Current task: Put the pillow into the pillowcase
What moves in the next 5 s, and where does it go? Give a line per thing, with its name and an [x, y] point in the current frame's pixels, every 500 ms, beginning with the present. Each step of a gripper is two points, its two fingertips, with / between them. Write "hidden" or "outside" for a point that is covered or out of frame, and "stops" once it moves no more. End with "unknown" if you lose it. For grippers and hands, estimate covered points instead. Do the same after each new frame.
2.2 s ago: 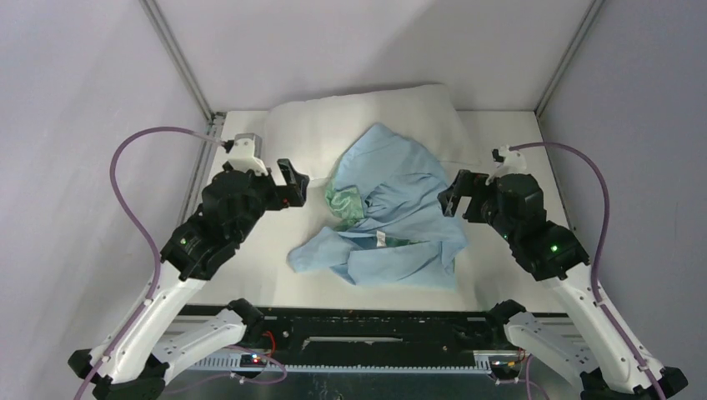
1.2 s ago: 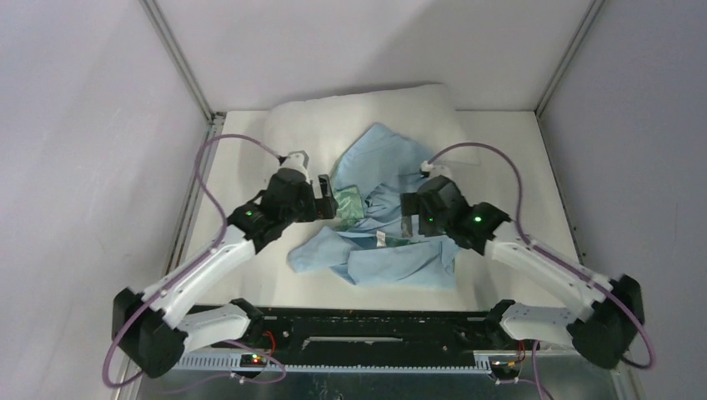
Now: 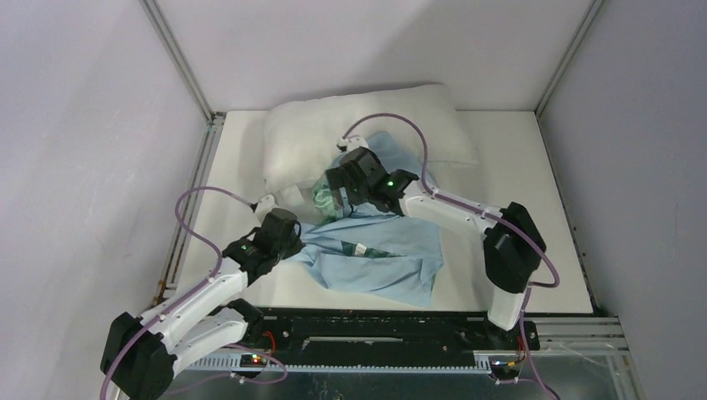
light blue pillowcase: [381, 224] [375, 227] [377, 222] [419, 192] [450, 222] [448, 242] stops
robot's left gripper: [298, 240]/[298, 240] [293, 242]/[293, 242] [274, 202]/[274, 202] [268, 166]/[268, 166] [292, 154]/[292, 154] [356, 154]/[356, 154] [369, 159]/[369, 159] [382, 137]/[382, 137] [389, 174]/[389, 174] [367, 119]/[398, 120] [372, 119]/[401, 122]
robot's right gripper: [336, 199]/[365, 189] [328, 200]/[344, 194] [371, 139]/[371, 139] [595, 92]/[595, 92] [680, 93]/[680, 93] [579, 90]/[579, 90] [547, 162]/[547, 163] [562, 134]/[577, 151] [460, 153]/[493, 166] [431, 181]/[463, 190] [426, 195]/[457, 204]

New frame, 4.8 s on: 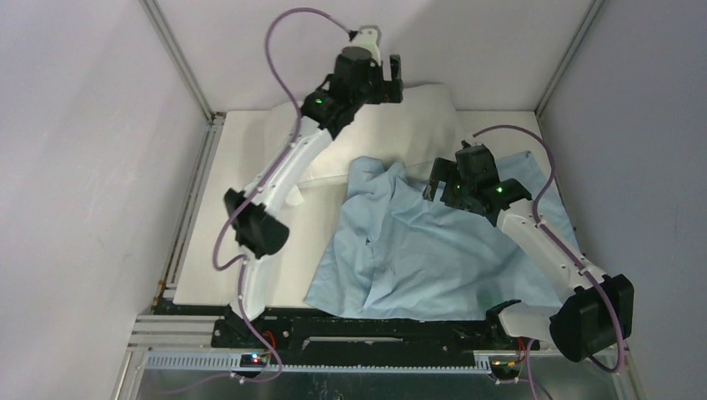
white pillow: [367, 137] [361, 134] [346, 130] [338, 136] [331, 132] [283, 130] [285, 147] [282, 171] [277, 182] stops
robot's left gripper: [370, 86]/[402, 87] [379, 125]/[383, 125] [355, 103]/[355, 103] [378, 102]/[408, 105] [374, 112]/[374, 112] [311, 100]/[311, 100] [277, 113]/[277, 113] [285, 156]/[285, 156] [276, 159]/[276, 159] stops
robot's right gripper: [425, 194]/[456, 202] [422, 198]/[453, 206] [421, 205]/[452, 212] [424, 202]/[455, 210] [419, 204]/[449, 211] [401, 204]/[431, 208] [374, 168]/[400, 169] [386, 156]/[415, 159] [381, 226]/[393, 224] [366, 243]/[378, 241] [370, 243]/[384, 240]

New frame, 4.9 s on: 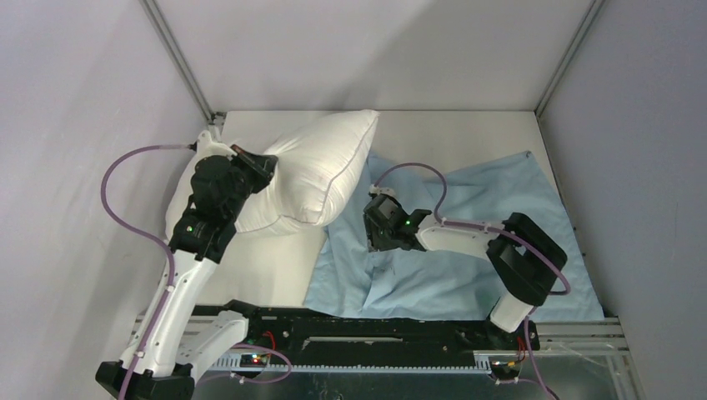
white pillow: [276, 180] [277, 181] [277, 181] [277, 181] [277, 186] [277, 199] [276, 211] [276, 211] [288, 201] [298, 200] [297, 206]
robot's left gripper: [273, 157]/[273, 157] [274, 157]/[274, 157] [275, 157]/[275, 157] [276, 157]/[276, 157] [277, 157]/[277, 157] [288, 192]/[288, 192] [303, 219]/[303, 219] [323, 197]/[323, 197] [342, 162]/[342, 162] [353, 181]/[366, 181] [353, 206]/[376, 225]
robot's right gripper: [370, 245]/[384, 242] [374, 239]/[386, 237] [365, 244]/[382, 240] [372, 240]/[380, 238] [378, 230]/[378, 230] [403, 217]/[403, 217] [419, 220]/[419, 220] [401, 223]/[401, 223] [399, 227]/[399, 227] [406, 223]/[406, 223] [402, 230]/[402, 230]

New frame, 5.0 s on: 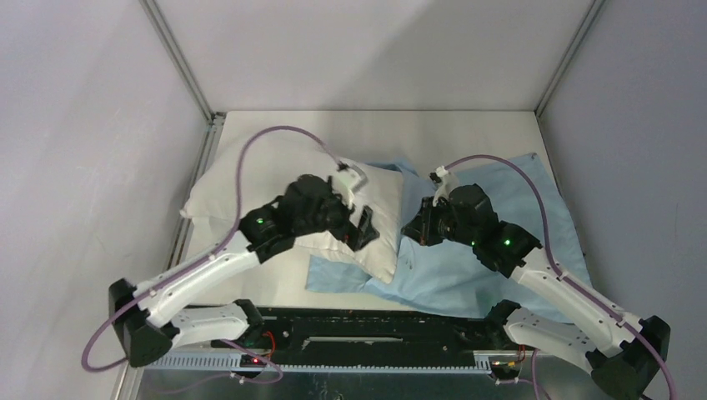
robot's left gripper: [356, 212]/[378, 233] [375, 222]/[375, 222] [393, 214]/[393, 214] [408, 244]/[408, 244] [380, 241]/[390, 241] [357, 210]/[379, 212] [332, 179]/[361, 179] [341, 186]/[358, 187] [347, 191]/[354, 191] stops
robot's right gripper: [402, 230]/[402, 230] [401, 236]/[401, 236] [400, 240]/[400, 240] [400, 222]/[400, 222] [404, 227]/[405, 227] [400, 219]/[419, 217] [408, 190]/[431, 190] [411, 181]/[429, 181] [411, 173]/[425, 173] [415, 174]/[423, 174] [417, 174]/[417, 174]

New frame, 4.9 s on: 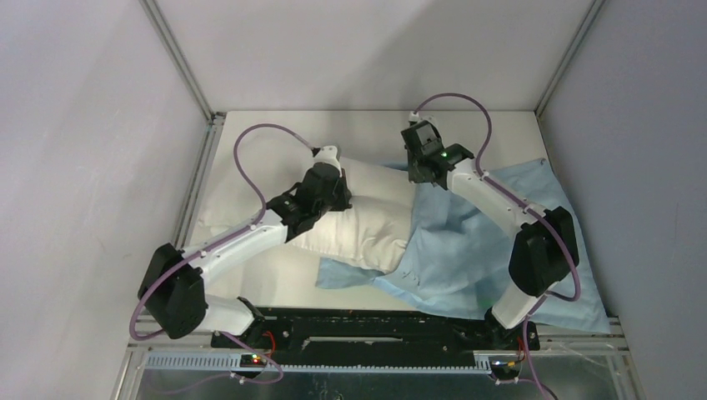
white pillow: [305, 208] [305, 207] [307, 190] [305, 190] [305, 190] [307, 190] [312, 192] stops
light blue pillowcase: [470, 243] [462, 238] [461, 208] stops
robot's left gripper: [350, 194]/[350, 194] [364, 193]/[364, 193] [350, 157]/[350, 157] [342, 160]/[358, 156] [353, 182]/[372, 183] [401, 198]/[405, 199] [421, 198]/[421, 198] [426, 189]/[426, 189] [415, 192]/[419, 192] [375, 191]/[384, 190] [296, 201]/[316, 193]
robot's right gripper: [419, 175]/[419, 175] [365, 146]/[365, 146] [358, 162]/[375, 158] [396, 196]/[419, 191] [408, 207]/[421, 204] [416, 204]/[417, 204] [407, 201]/[407, 201] [399, 213]/[399, 213] [411, 200]/[411, 200] [410, 199]/[410, 199] [401, 209]/[401, 209]

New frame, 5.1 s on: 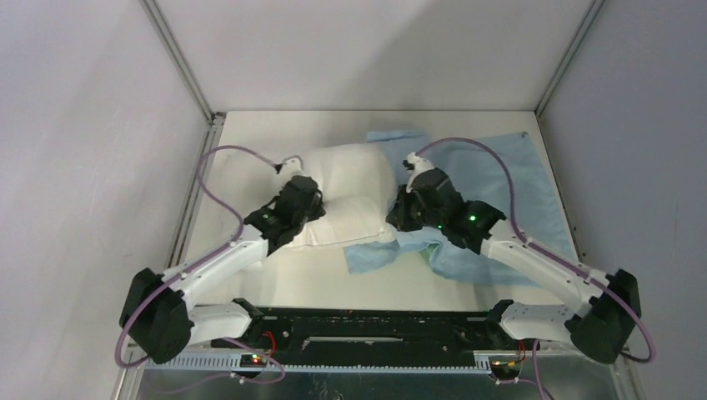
white pillow: [312, 198] [315, 198] [316, 198] [316, 198] [323, 208] [326, 207] [327, 207] [327, 207] [329, 199] [351, 218] [374, 239]
light blue pillowcase: [466, 208] [468, 210] [468, 210] [468, 210] [464, 194] [466, 184] [466, 182] [465, 182] [469, 196] [460, 193] [449, 188]
robot's left gripper: [314, 204]/[321, 202] [325, 205]/[325, 205] [326, 207]/[326, 207] [327, 208]/[327, 208] [341, 210]/[341, 210] [346, 203]/[346, 203] [345, 203]/[345, 203] [344, 202]/[344, 202] [345, 198]/[345, 198] [364, 197]/[364, 197] [362, 191]/[384, 193]
robot's right gripper: [387, 219]/[387, 219] [381, 200]/[400, 196] [394, 176]/[409, 173] [406, 165]/[406, 165] [358, 139]/[358, 139] [383, 175]/[408, 171] [414, 222]/[434, 220] [426, 213]/[426, 213] [399, 215]/[399, 215] [389, 166]/[389, 166] [387, 162]/[387, 162]

